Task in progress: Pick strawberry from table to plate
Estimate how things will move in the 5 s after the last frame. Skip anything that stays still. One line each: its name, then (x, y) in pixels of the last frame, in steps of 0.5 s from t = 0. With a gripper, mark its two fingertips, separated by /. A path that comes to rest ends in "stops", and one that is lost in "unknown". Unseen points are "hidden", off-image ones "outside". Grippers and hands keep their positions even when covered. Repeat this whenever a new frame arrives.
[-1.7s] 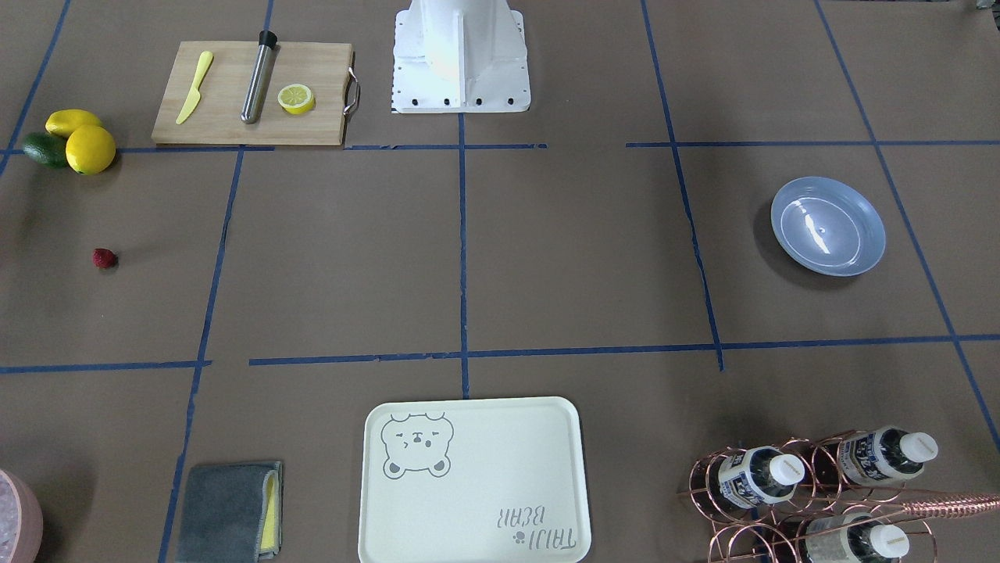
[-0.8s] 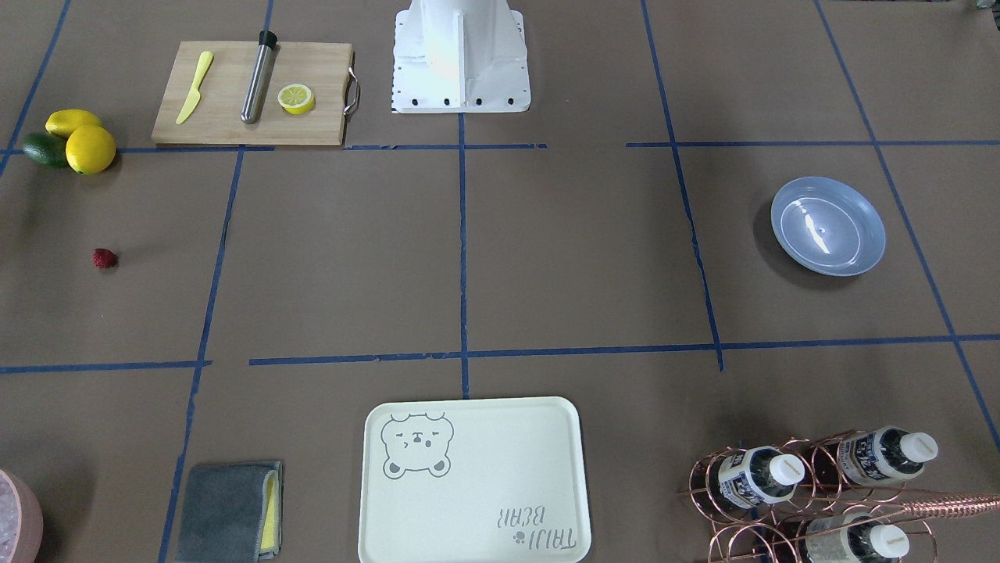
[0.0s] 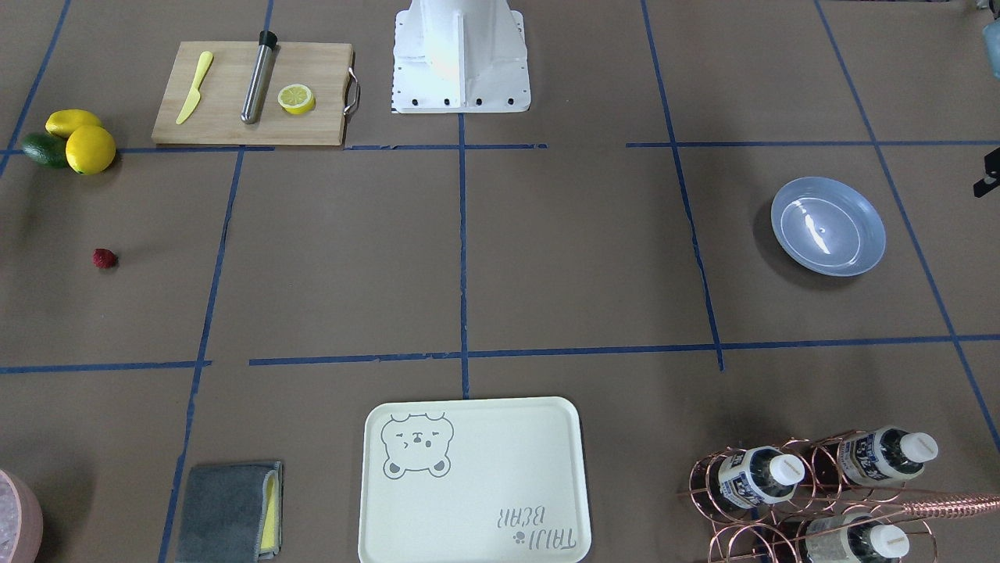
blue plate: (828, 227) (828, 227) (828, 227) (827, 227) (825, 227) (824, 227) (763, 234) (684, 243) (612, 249) (558, 243) (505, 238)
robot's left gripper: outside/(979, 192) (978, 236)/(925, 220) (922, 247)/(873, 232) (903, 249)/(857, 232) (892, 248)/(849, 233) (876, 250)/(852, 241) (855, 248)/(849, 246) (789, 252)/(786, 251) (624, 244)/(621, 243) (539, 233)/(537, 233) (523, 232)/(521, 231)

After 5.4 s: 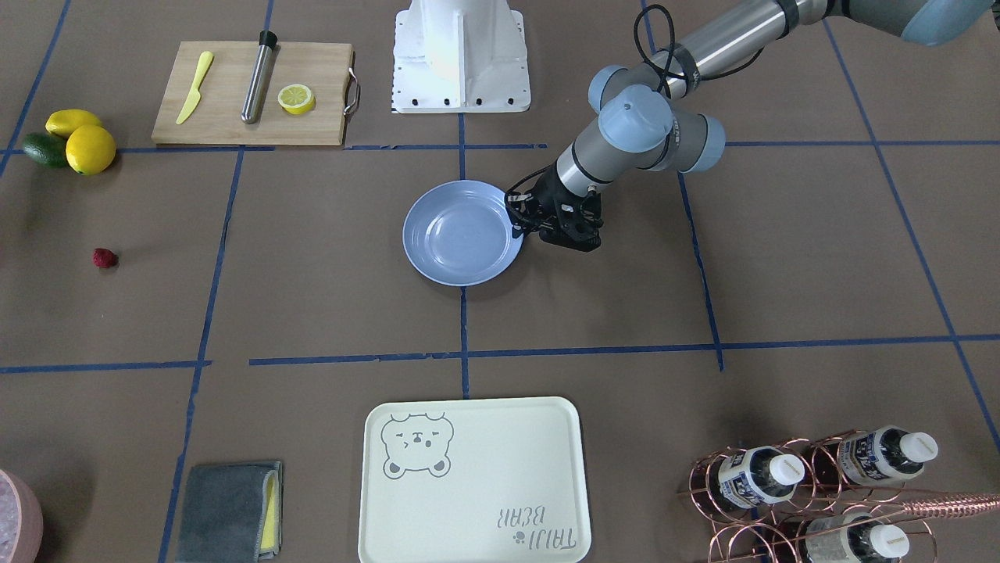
red strawberry: (105, 258) (105, 258) (105, 258) (105, 258) (105, 258) (105, 258) (105, 258) (105, 258) (105, 258) (106, 256) (127, 247)
robot's left gripper: (515, 235)/(512, 234) (513, 234)/(510, 233) (512, 235)/(506, 233) (530, 235)/(488, 222) (553, 244)/(508, 231) (627, 262)/(579, 247) (655, 255)/(605, 239) stops
robot's right gripper: outside outside outside outside outside (82, 230)/(23, 234) (131, 243)/(79, 247) (134, 251)/(89, 255) (131, 254)/(92, 257) (123, 256)/(102, 258) (150, 244)/(131, 245)

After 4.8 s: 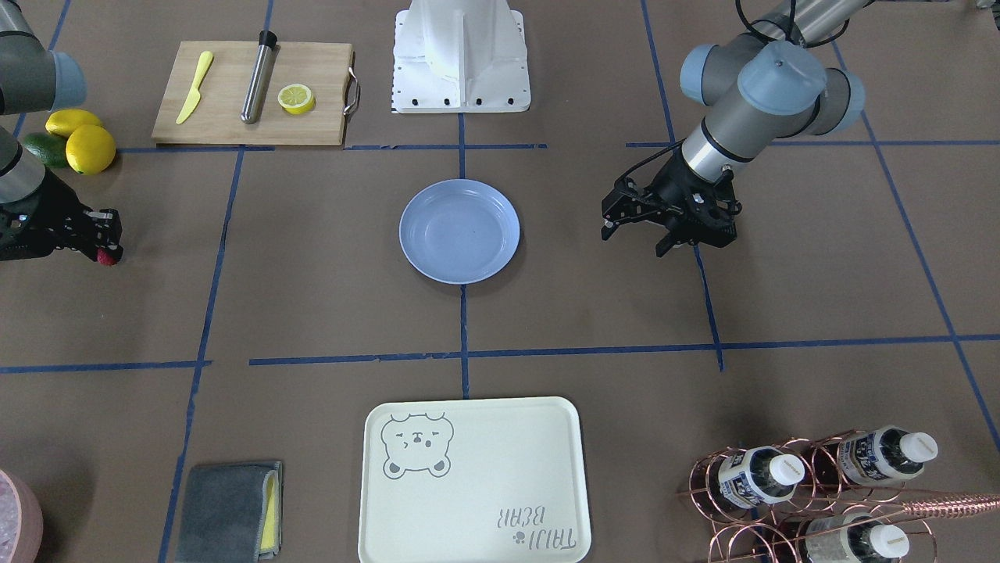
red strawberry: (106, 255) (161, 235) (305, 205) (404, 203) (462, 225) (460, 228) stops
robot's left gripper: (654, 253)/(604, 238) (653, 250)/(603, 233) (657, 246)/(606, 229) (658, 246)/(608, 229) (658, 246)/(608, 230) (657, 246)/(607, 230) (658, 247)/(608, 231) (698, 248)/(647, 231) (849, 242)/(793, 221) (997, 219)/(934, 196) outside
robot's right gripper: (127, 254)/(109, 255) (226, 227)/(208, 227) (389, 196)/(371, 195) (469, 207)/(452, 204) (475, 228)/(459, 224) (470, 232)/(454, 229) (476, 231)/(448, 225) (436, 219)/(386, 209) (256, 224)/(200, 219) (60, 216)/outside outside

